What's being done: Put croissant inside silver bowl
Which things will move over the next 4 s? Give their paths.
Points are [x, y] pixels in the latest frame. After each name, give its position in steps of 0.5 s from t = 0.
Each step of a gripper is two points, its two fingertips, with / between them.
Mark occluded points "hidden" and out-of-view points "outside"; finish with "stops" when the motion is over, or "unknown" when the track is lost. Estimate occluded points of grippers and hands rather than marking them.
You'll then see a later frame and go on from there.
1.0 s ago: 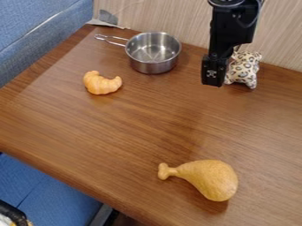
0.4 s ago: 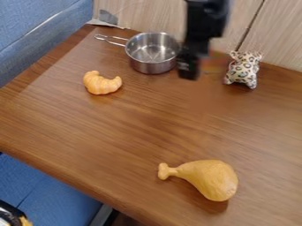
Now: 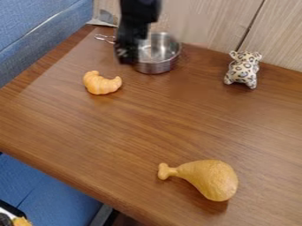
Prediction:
golden toy croissant: [102, 84] [102, 84] [94, 82] [99, 79] [117, 60] [144, 30] [155, 41] [151, 48] [146, 55]
black robot gripper: [124, 62]/[134, 51] [97, 90]/[106, 75] [91, 96]/[98, 80] [97, 92]/[103, 78] [115, 73]/[120, 59] [143, 44]/[147, 31] [155, 52]/[159, 40] [153, 58]/[157, 45] [150, 63]/[154, 51]

